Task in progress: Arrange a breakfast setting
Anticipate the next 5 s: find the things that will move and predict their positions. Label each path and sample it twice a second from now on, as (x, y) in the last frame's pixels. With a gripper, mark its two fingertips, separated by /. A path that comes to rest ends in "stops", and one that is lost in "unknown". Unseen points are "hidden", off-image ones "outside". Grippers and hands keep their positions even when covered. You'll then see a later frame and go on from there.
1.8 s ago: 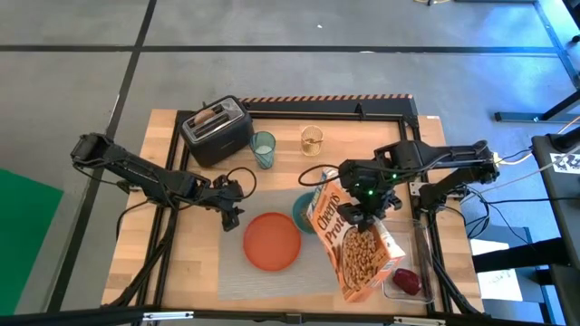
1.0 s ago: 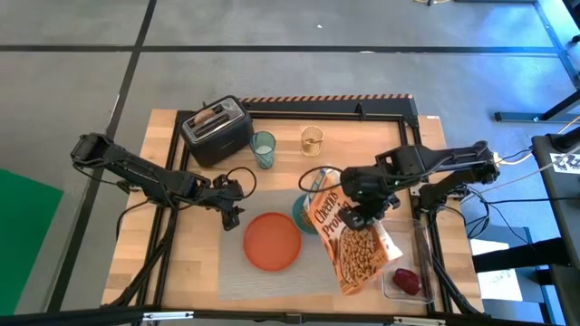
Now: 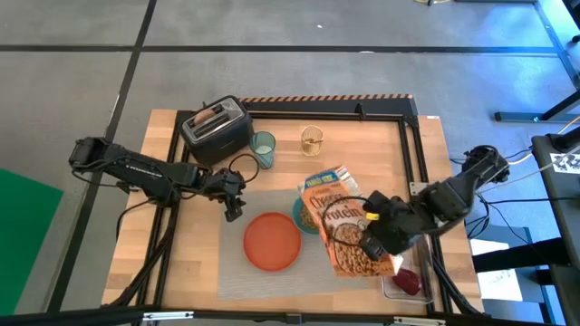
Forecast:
orange Cheerios cereal box: (349, 224) (343, 172) (333, 164) (324, 157) (328, 147) (328, 143) (323, 142) (324, 150) (325, 155) (334, 154) (361, 146)
robot's left gripper: (242, 195)/(245, 204) (248, 193)/(251, 202) (259, 118)/(265, 133) (281, 104)/(285, 136) (275, 95)/(284, 115) (278, 105)/(281, 112) (279, 108)/(279, 109) (285, 110)/(285, 110) (300, 121)/(300, 121) (303, 120)/(305, 122) (294, 108)/(301, 117)
robot's right gripper: (362, 231)/(362, 231) (358, 190)/(358, 190) (365, 165)/(365, 165) (352, 172)/(352, 172) (357, 155)/(357, 155) (359, 151)/(359, 151) (351, 156)/(352, 153) (338, 179)/(351, 159) (335, 176)/(344, 162) (347, 164)/(347, 164) (403, 122)/(403, 122)

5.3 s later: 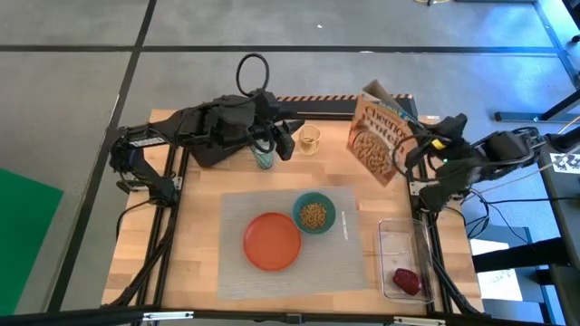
orange plate: (272, 241) (272, 241) (272, 241) (272, 241) (272, 241) (272, 241) (272, 241) (272, 241) (272, 239) (271, 233) (265, 229)
robot's left gripper: (297, 112)/(304, 121) (308, 120)/(315, 129) (314, 128)/(320, 137) (305, 144)/(311, 153) (285, 161)/(290, 170) (271, 173)/(276, 183) (248, 201)/(253, 211) (233, 225)/(236, 231) (231, 227)/(231, 229) (232, 208)/(232, 208) (236, 215)/(236, 215)
robot's right gripper: (409, 122)/(409, 122) (403, 130)/(403, 130) (399, 132)/(400, 132) (395, 131)/(407, 126) (398, 126)/(412, 120) (396, 124)/(409, 118) (393, 108)/(405, 98) (337, 149)/(339, 145) (335, 184)/(335, 183) (332, 187)/(332, 187) (336, 186)/(336, 186)

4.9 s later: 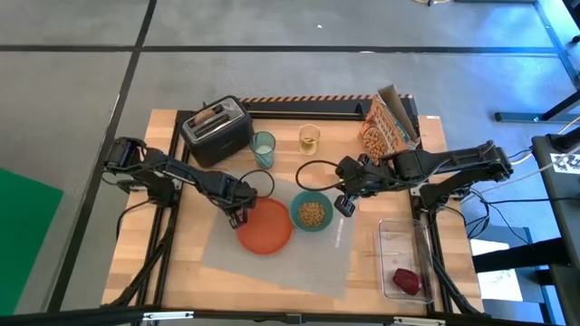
orange plate: (264, 225) (268, 237) stops
slice of toast: (206, 118) (206, 118) (206, 118) (206, 118) hidden (206, 118) (206, 118) (208, 115) (221, 128) (251, 185) (259, 216)
robot's left gripper: (234, 210)/(234, 210) (232, 228)/(232, 228) (239, 214)/(241, 218) (236, 166)/(241, 169) (224, 113)/(230, 116) (203, 110)/(208, 114) (202, 113)/(206, 116) (200, 107)/(201, 108) (219, 116)/(219, 116) (255, 178)/(255, 179) (257, 208)/(257, 209)
robot's right gripper: (335, 186)/(335, 186) (336, 183)/(336, 183) (329, 178)/(329, 178) (326, 181)/(331, 169) (329, 171)/(332, 159) (324, 158)/(331, 149) (321, 152)/(329, 143) stops

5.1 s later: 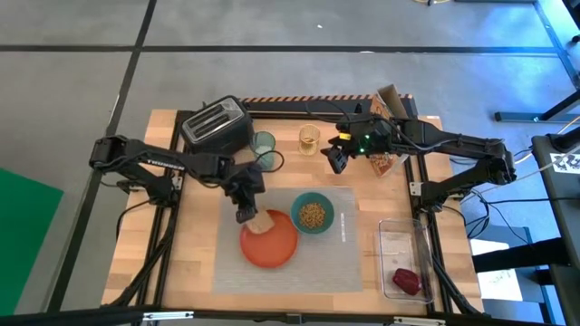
dark red apple: (407, 282) (407, 282) (407, 282) (407, 282) (407, 282) (405, 280) (402, 278) (390, 258) (367, 204) (350, 160) (341, 152)
robot's left gripper: (257, 212)/(257, 212) (253, 204)/(255, 209) (271, 176)/(272, 183) (278, 155)/(278, 163) (270, 155)/(270, 162) (271, 151)/(273, 158) (272, 149)/(273, 156) (282, 146)/(283, 154) (302, 149)/(301, 159) (316, 157)/(316, 168) (317, 167)/(317, 177)
robot's right gripper: (321, 151)/(328, 142) (333, 164)/(341, 155) (384, 219)/(392, 208) (397, 268)/(405, 255) (409, 286)/(415, 269) (404, 289)/(408, 269) (403, 287)/(407, 271) (385, 274)/(391, 264) (364, 192)/(368, 194) (348, 148)/(347, 156) (346, 144)/(340, 153)

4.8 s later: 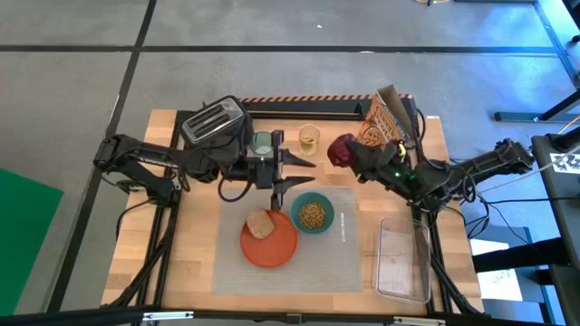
dark red apple: (343, 150) (338, 155) (339, 154) (339, 152) (340, 150) (339, 146) (320, 166) (320, 207) (320, 248) (310, 243) (282, 214)
robot's left gripper: (316, 166)/(315, 177) (328, 170)/(328, 180) (333, 163)/(333, 171) (333, 160)/(333, 164) (333, 163)/(333, 165) (330, 157)/(330, 157) (315, 171)/(315, 171) (325, 202)/(325, 202) (323, 247)/(323, 247) (320, 252)/(320, 252) (288, 213)/(288, 213)
robot's right gripper: (347, 143)/(342, 151) (342, 146)/(337, 155) (344, 144)/(337, 152) (344, 143)/(337, 152) (342, 143)/(337, 152) (343, 141)/(341, 145) (361, 132)/(368, 127) (373, 127)/(381, 118) (362, 141)/(374, 125) (358, 147)/(371, 128) (367, 143)/(379, 125)

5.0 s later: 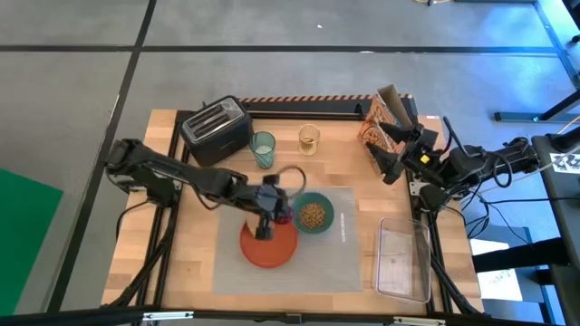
dark red apple: (282, 214) (307, 235) (318, 247) stops
robot's left gripper: (288, 213)/(288, 213) (309, 234)/(309, 234) (326, 256)/(326, 256) (322, 254)/(322, 255) (323, 249)/(321, 253) (320, 217)/(319, 225) (297, 144)/(299, 151) (302, 141)/(304, 147) (307, 136)/(308, 143) (310, 140)/(310, 147) (313, 141)/(314, 145)
robot's right gripper: (367, 143)/(379, 125) (371, 144)/(380, 129) (353, 152)/(363, 142) (346, 159)/(353, 150) (346, 159)/(353, 150) (347, 159)/(355, 148) (353, 150)/(365, 136) (354, 149)/(366, 136) (358, 139)/(371, 131) (360, 135)/(373, 128) (360, 133)/(374, 127)

